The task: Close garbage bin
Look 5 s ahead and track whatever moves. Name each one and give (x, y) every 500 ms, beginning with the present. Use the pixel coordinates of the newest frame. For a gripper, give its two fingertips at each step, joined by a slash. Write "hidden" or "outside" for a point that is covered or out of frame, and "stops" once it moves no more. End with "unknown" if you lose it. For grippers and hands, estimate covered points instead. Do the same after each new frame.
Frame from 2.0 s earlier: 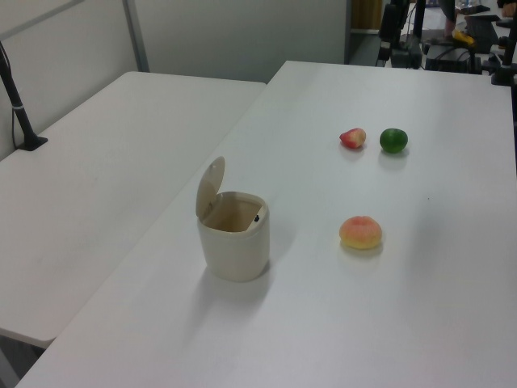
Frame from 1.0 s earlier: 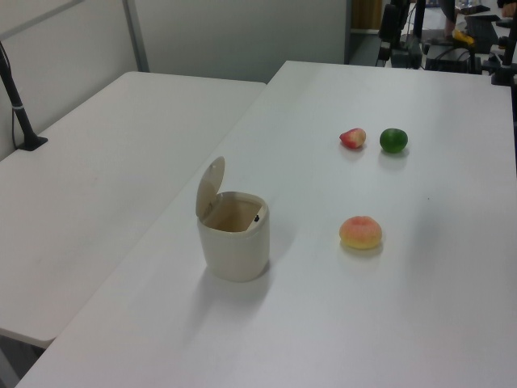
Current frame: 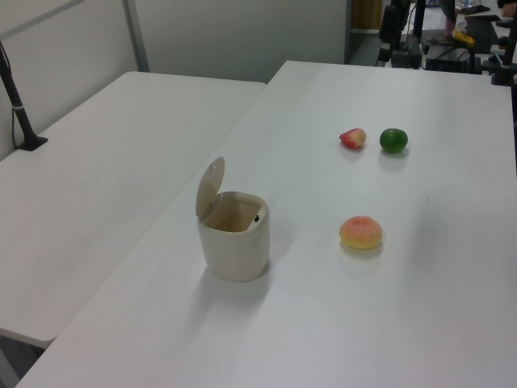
gripper: (393, 50)/(384, 61) (392, 55)/(384, 66) (383, 71)/(381, 74) (375, 79)/(375, 79) (348, 76)/(348, 77) (295, 91)/(295, 91) (250, 111)/(250, 111) (227, 131)/(227, 131) (213, 142)/(213, 142) (210, 154)/(210, 154) (209, 159)/(209, 159)

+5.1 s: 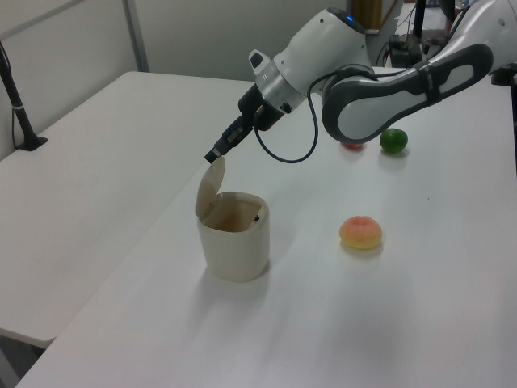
cream garbage bin lid: (210, 188) (212, 188) (217, 191) (225, 201) (231, 209) stops
gripper: (209, 160)/(209, 160) (210, 162)/(210, 162) (221, 171)/(221, 171) (230, 188)/(230, 188) (240, 205)/(240, 205) (242, 211)/(242, 211) (244, 214)/(244, 214) (245, 214)/(244, 214) (249, 204)/(249, 204) (276, 158)/(276, 158) (324, 105)/(324, 105)

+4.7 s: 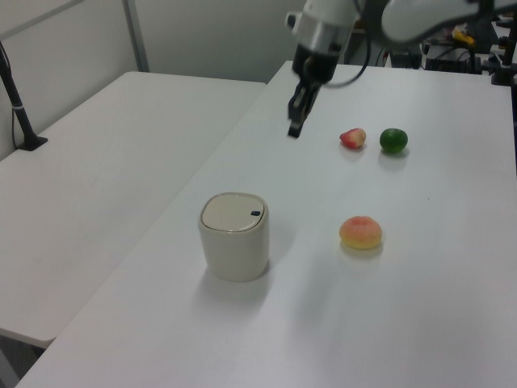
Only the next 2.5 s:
gripper: (294, 136)/(294, 136) (343, 93)/(343, 93) (378, 92)/(378, 92) (388, 71)/(384, 75) (389, 44)/(378, 53) (393, 45)/(387, 56)

